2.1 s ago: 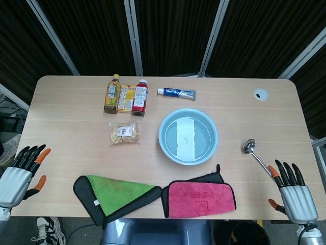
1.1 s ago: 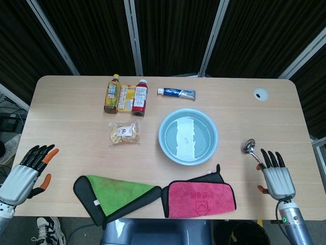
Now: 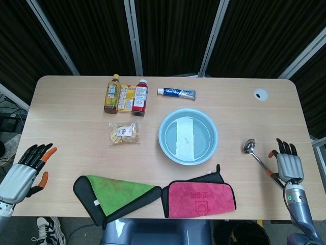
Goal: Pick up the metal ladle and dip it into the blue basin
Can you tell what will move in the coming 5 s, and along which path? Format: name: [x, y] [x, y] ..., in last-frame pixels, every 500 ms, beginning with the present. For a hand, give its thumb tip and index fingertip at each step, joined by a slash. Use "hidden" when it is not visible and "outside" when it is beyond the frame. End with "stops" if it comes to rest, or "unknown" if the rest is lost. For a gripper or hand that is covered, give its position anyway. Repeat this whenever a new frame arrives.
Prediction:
right robot hand: [267, 170]/[269, 157] [268, 173]/[271, 159] [269, 175]/[272, 161] [267, 175]/[271, 163] [266, 176]/[270, 163] [267, 175]/[270, 163] [269, 174]/[271, 162] [268, 174]/[270, 162] [268, 173]/[270, 164] [270, 171]/[271, 167] [273, 171]/[273, 168]

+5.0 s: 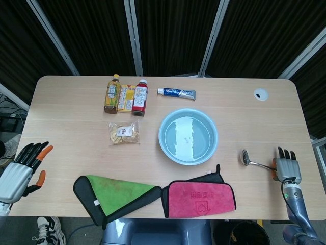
metal ladle: [265, 166] [266, 164] [268, 162] [269, 159] [273, 157] [281, 152] [280, 151] [266, 156] [250, 161] [236, 155] [223, 149]
left robot hand: [44, 170]/[52, 146] [45, 171]/[54, 146] [45, 171]/[54, 147] [46, 171]/[55, 147] [48, 172]/[56, 148] [49, 172]/[58, 148] [50, 172]/[60, 149] [49, 173]/[59, 149] [46, 173]/[56, 149] [44, 173]/[54, 148] [43, 170]/[52, 146]
right robot hand: [273, 171]/[273, 168] [275, 170]/[275, 167] [278, 167]/[278, 164] [281, 164]/[282, 161] [285, 162]/[285, 159] [293, 158]/[293, 156] [293, 156]/[294, 153] [279, 159]/[280, 156] [261, 161]/[261, 158] [247, 155]/[247, 152] [234, 149]/[234, 146]

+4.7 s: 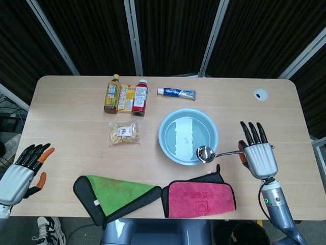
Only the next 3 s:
metal ladle: [230, 153] [219, 147] [212, 148] [208, 148] [204, 150] [201, 150] [201, 149]
left robot hand: [44, 173]/[54, 148] [42, 169]/[50, 144] [43, 167]/[50, 142] [45, 167]/[53, 143] stops
right robot hand: [240, 153]/[240, 149] [229, 147]/[229, 144] [221, 147]/[221, 144] [217, 148]/[217, 145] [214, 150]/[214, 147] stops

